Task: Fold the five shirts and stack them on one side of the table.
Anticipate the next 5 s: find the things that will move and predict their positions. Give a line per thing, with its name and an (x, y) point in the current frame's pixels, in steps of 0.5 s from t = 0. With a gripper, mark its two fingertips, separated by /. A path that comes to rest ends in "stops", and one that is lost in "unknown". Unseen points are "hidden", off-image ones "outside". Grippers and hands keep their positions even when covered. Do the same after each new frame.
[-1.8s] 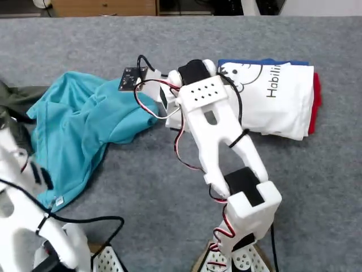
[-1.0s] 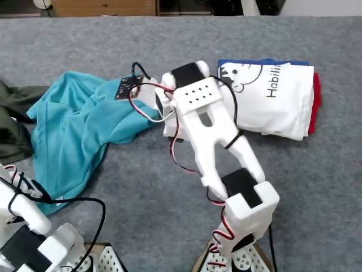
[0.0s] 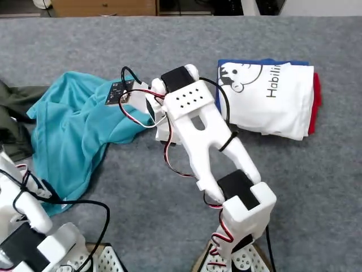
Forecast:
turquoise T-shirt: (85, 129) (85, 129) (81, 129) (74, 127) (73, 125) (75, 122) (77, 120) (79, 121) (82, 126) (84, 126) (85, 123)
left gripper: (61, 202)/(47, 211) (54, 204)/(48, 209) (37, 199)/(34, 203) (12, 190)/(10, 193) outside outside outside outside (8, 138)/(5, 141) (5, 134)/(2, 138) (2, 135)/(0, 139)
right gripper: (174, 142)/(183, 132) (174, 142)/(183, 132) (164, 138)/(172, 130) (148, 131)/(153, 126) (143, 121)/(148, 118) (146, 109)/(150, 106) (148, 97)/(153, 94) (145, 91)/(149, 87) (137, 88)/(142, 85) (135, 88)/(143, 83) (143, 92)/(155, 86)

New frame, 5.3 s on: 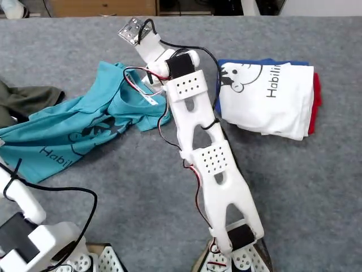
turquoise T-shirt: (85, 123) (85, 123) (87, 125) (103, 138) (106, 142) (105, 144) stops
right gripper: (153, 100)/(165, 94) (159, 117)/(169, 112) (168, 123)/(173, 120) (206, 143)/(211, 140) (204, 135)/(215, 130) (165, 128)/(178, 121) (142, 126)/(156, 118) (144, 131)/(157, 123) (145, 135)/(158, 127) (144, 136)/(158, 129) (140, 140)/(154, 132)

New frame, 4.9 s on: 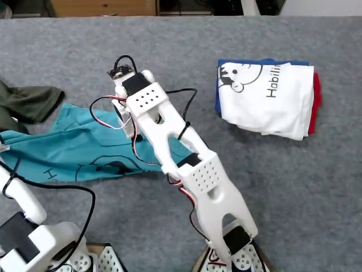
turquoise T-shirt: (104, 144) (104, 144) (104, 144) (104, 144) (104, 144) (104, 144) (105, 144) (109, 118) (122, 119) (133, 129) (126, 136)
right gripper: (139, 141)/(152, 133) (146, 136)/(159, 129) (149, 134)/(162, 127) (145, 137)/(158, 129) (145, 139)/(156, 133) (146, 141)/(153, 137) (141, 123)/(146, 121) (144, 50)/(150, 48) (193, 17)/(202, 15) (227, 1)/(237, 0) (168, 3)/(175, 0)

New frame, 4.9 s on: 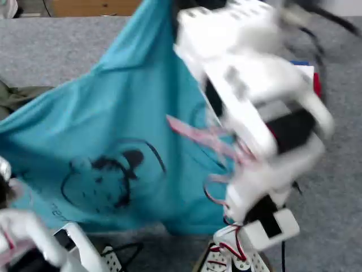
turquoise T-shirt: (127, 143) (126, 107) (123, 108) (124, 125) (126, 128) (126, 133) (126, 135) stops
left gripper: outside (8, 85)/(2, 89) (24, 64)/(19, 66) (45, 94)/(41, 96) (57, 139)/(53, 141) (55, 157)/(51, 159) (58, 172)/(54, 173) (61, 175)/(57, 177) (66, 180)/(61, 181) (66, 181)/(60, 182) (70, 187)/(57, 187)
right gripper: (173, 3)/(180, 0) (150, 3)/(156, 1) (153, 9)/(159, 6) (173, 78)/(178, 75) (186, 108)/(191, 105) (199, 127)/(204, 125) (204, 146)/(209, 143) (206, 158)/(212, 156) (206, 164)/(212, 162) (204, 171)/(212, 167) (204, 171)/(216, 166)

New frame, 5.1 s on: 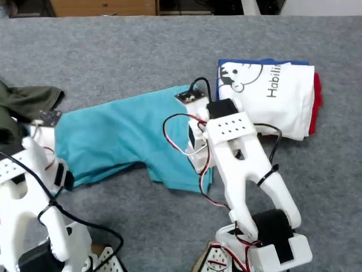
left gripper: (70, 189)/(57, 188) (46, 172)/(33, 173) (44, 144)/(28, 147) (46, 143)/(33, 147) (37, 130)/(26, 135) (37, 140)/(25, 145) (31, 151)/(19, 155) (38, 163)/(26, 166) (54, 176)/(41, 179) (71, 189)/(56, 191) (54, 170)/(40, 175)
right gripper: (204, 171)/(217, 166) (199, 139)/(213, 134) (175, 115)/(189, 110) (190, 107)/(203, 103) (188, 88)/(201, 85) (191, 99)/(204, 96) (188, 91)/(201, 88) (189, 99)/(202, 96) (194, 119)/(206, 114) (198, 138)/(210, 132) (196, 137)/(208, 131)

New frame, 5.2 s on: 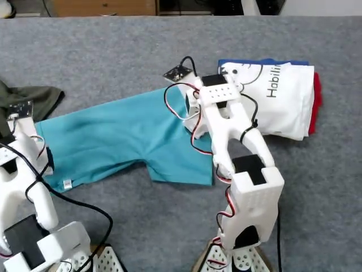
left gripper: (51, 171)/(38, 176) (62, 184)/(49, 186) (63, 182)/(50, 185) (69, 177)/(58, 181) (60, 160)/(49, 164) (51, 143)/(41, 147) (46, 134)/(37, 138) (45, 130)/(36, 135) (49, 145)/(39, 149) (56, 165)/(44, 169) (58, 171)/(45, 174)
right gripper: (196, 137)/(208, 131) (193, 135)/(205, 129) (192, 124)/(204, 118) (191, 127)/(202, 122) (188, 119)/(198, 115) (184, 112)/(195, 108) (182, 110)/(192, 105) (180, 110)/(190, 105) (190, 117)/(198, 113) (196, 120)/(204, 115) (189, 112)/(200, 107)

